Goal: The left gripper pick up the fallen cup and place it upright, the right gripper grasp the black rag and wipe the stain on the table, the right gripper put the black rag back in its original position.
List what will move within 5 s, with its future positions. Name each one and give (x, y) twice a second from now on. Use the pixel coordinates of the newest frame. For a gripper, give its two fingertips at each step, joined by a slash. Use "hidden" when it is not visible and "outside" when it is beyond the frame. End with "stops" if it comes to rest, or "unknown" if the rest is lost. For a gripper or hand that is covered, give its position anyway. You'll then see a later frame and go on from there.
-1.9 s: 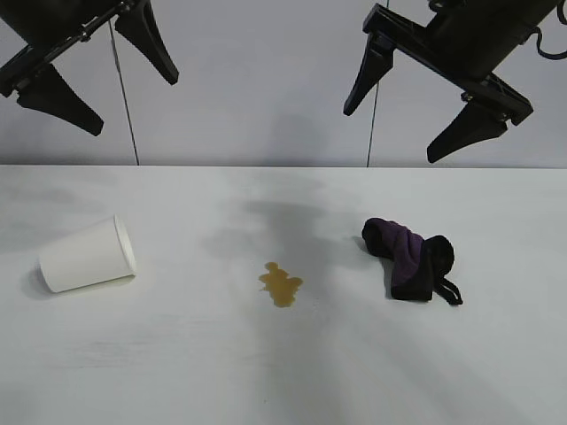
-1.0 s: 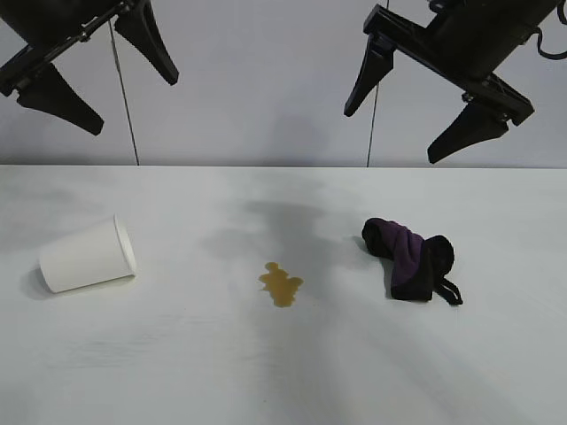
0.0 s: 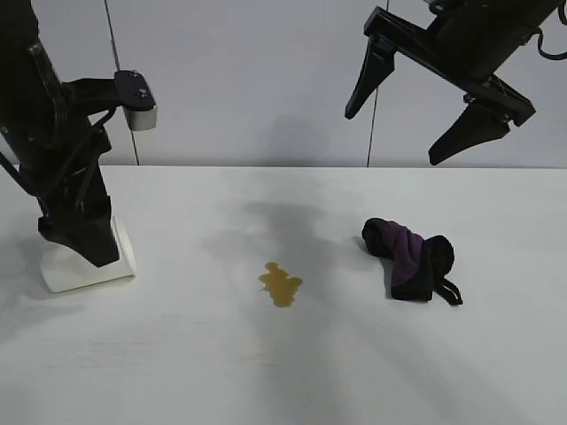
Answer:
white paper cup: (89, 256) (88, 256) (86, 257) (85, 257) (114, 218) (148, 163) (168, 244) (158, 261) (153, 261) stops
robot's left gripper: (104, 222)/(107, 260) (120, 228)/(128, 266) (124, 259)/(128, 297) (125, 268)/(126, 297) (154, 227)/(157, 252) (184, 123)/(188, 135) (198, 219)/(200, 233) (198, 232)/(201, 259) (172, 168)/(192, 175) (90, 150)/(143, 140) (66, 142)/(121, 136)
robot's right gripper: (369, 127)/(420, 155) (369, 127)/(420, 155) (369, 128)/(421, 155) (372, 131)/(425, 157) (373, 132)/(426, 158) (373, 132)/(426, 158) (373, 132)/(426, 158) (373, 133)/(426, 158) (375, 134)/(428, 159) (405, 152)/(458, 160) (416, 224)/(459, 223)

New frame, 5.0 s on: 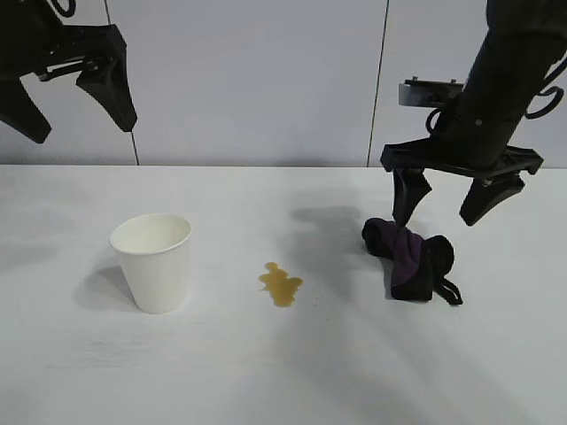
black and purple rag: (411, 258) (409, 258) (360, 249) (308, 279) (309, 282) (346, 260) (297, 283) (324, 256) (295, 268) (308, 274) (333, 269)
robot's right gripper: (415, 226)/(457, 226) (409, 260)/(428, 259) (347, 222)/(350, 222) (280, 269)/(283, 269) (293, 298)/(296, 297) (346, 269)/(349, 268) (260, 307)/(264, 306) (299, 263)/(302, 263) (270, 289)/(273, 288) (296, 291)/(299, 290) (337, 261)/(370, 258)

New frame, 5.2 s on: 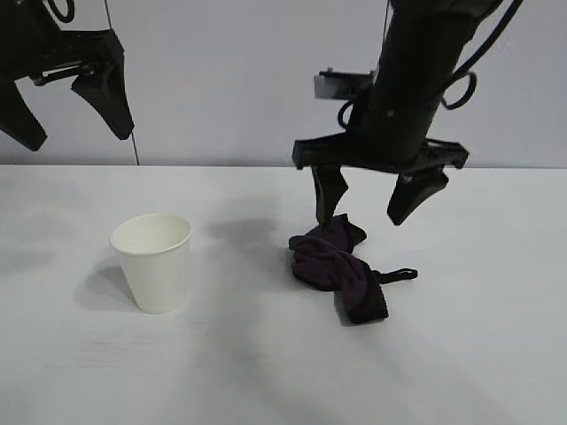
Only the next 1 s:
robot's right gripper: (337, 226)/(382, 224) (374, 148)/(422, 159) (375, 143)/(423, 154)

